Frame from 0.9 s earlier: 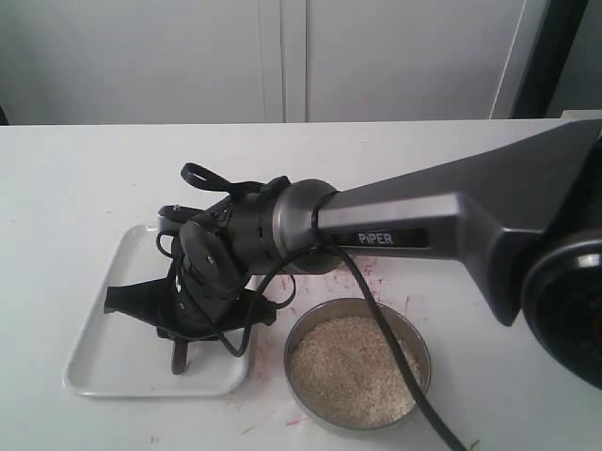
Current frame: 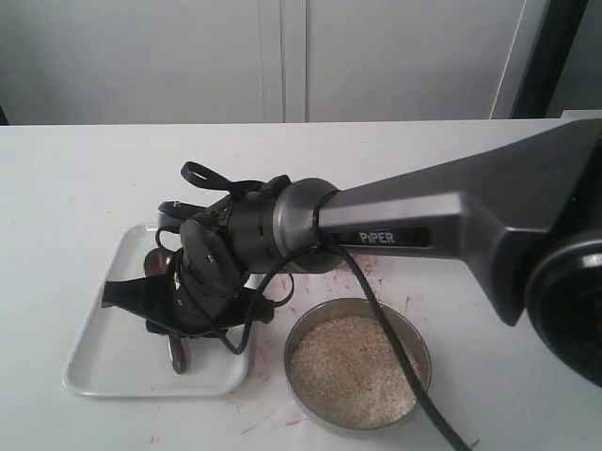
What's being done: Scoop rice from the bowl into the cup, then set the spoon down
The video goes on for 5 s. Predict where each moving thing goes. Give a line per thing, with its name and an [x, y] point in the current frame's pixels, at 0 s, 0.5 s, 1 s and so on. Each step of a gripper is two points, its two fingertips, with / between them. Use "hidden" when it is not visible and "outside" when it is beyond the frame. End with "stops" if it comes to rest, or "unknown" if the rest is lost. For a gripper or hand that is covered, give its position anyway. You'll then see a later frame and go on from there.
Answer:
robot's right gripper: [162, 330]/[194, 333] [113, 188]/[118, 189] [97, 6]/[98, 6] outside outside outside outside outside outside outside [549, 411]/[549, 411]

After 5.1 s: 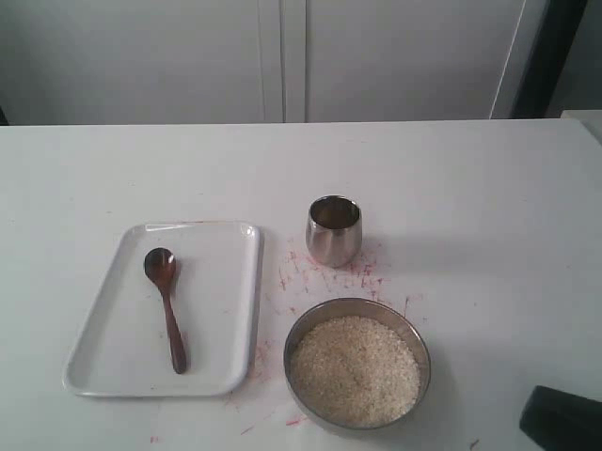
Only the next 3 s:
robot's right gripper: [536, 417]/[536, 417] [507, 447]/[507, 447] outside stops

